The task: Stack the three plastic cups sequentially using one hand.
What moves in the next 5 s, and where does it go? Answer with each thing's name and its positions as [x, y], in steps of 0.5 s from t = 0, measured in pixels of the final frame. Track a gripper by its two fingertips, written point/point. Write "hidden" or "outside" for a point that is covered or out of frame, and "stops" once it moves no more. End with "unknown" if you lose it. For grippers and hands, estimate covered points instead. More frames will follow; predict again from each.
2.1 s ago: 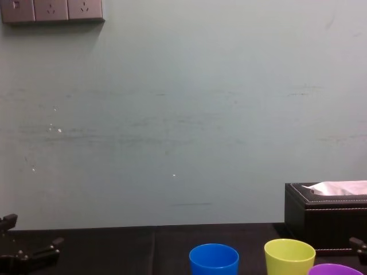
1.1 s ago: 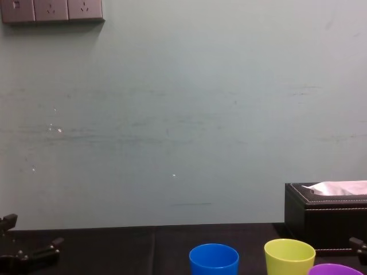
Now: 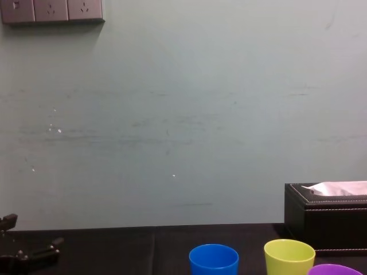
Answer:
purple plastic cup: [335, 271] [335, 271] [335, 271] [335, 271] [333, 271] [335, 271] [335, 271] [335, 271] [337, 270] [333, 257] [304, 233]

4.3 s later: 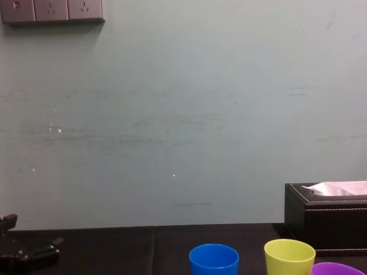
purple plastic cup: [337, 270] [326, 238] [272, 225] [225, 213] [210, 214] [206, 219] [207, 226] [209, 230] [211, 231] [213, 234] [213, 244]
right gripper: outside [302, 254]/[323, 238] [250, 237]/[270, 223] [206, 224]/[224, 211] [191, 224]/[207, 212] [188, 229]/[205, 217] [189, 237]/[206, 225] [192, 242]/[208, 230] [192, 243]/[210, 231] [194, 246]/[212, 233] [198, 229]/[221, 218]

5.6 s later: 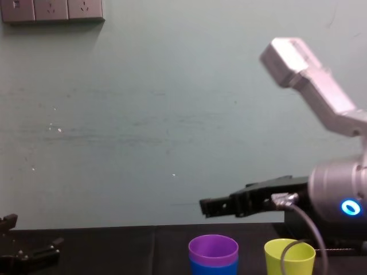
right gripper: [204, 208]/[232, 199] [274, 216]/[308, 202] outside outside outside outside outside outside [275, 274]/[300, 273] stops

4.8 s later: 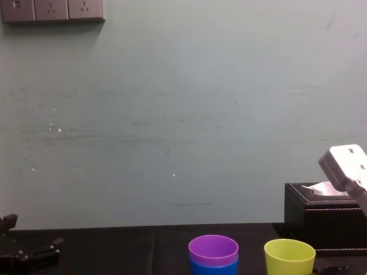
yellow-green plastic cup: [290, 258] [290, 258] [291, 258] [290, 239] [280, 207] [255, 192] [232, 196] [222, 206] [221, 211] [220, 216] [218, 217]
right gripper: [273, 274]/[298, 273] [273, 274]/[296, 274] [273, 274]/[293, 274] [271, 258]/[290, 249] [260, 221]/[279, 209] [235, 204]/[255, 193] [212, 208]/[231, 197] [203, 219]/[221, 207] [201, 225]/[220, 212] [200, 229]/[219, 216] [199, 231]/[218, 218]

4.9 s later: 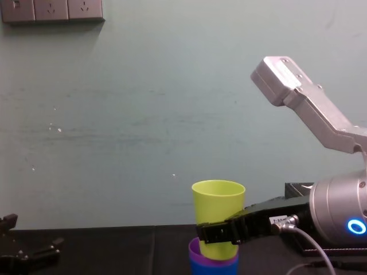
yellow-green plastic cup: [218, 219] [214, 212] [210, 205] [209, 215] [212, 220] [211, 224] [211, 232] [213, 251] stops
right gripper: [200, 232]/[218, 219] [196, 225]/[214, 213] [192, 217]/[209, 206] [190, 227]/[208, 216] [194, 233]/[212, 221] [193, 237]/[211, 225] [191, 241]/[211, 228] [188, 240]/[216, 225] [200, 220]/[228, 209] [241, 182]/[269, 175] [295, 213]/[304, 199]

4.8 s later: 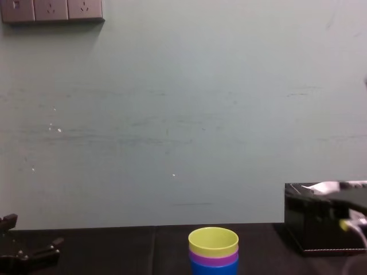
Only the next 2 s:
right gripper: [288, 202]/[299, 188] [305, 229]/[311, 217] [322, 256]/[322, 246] stops

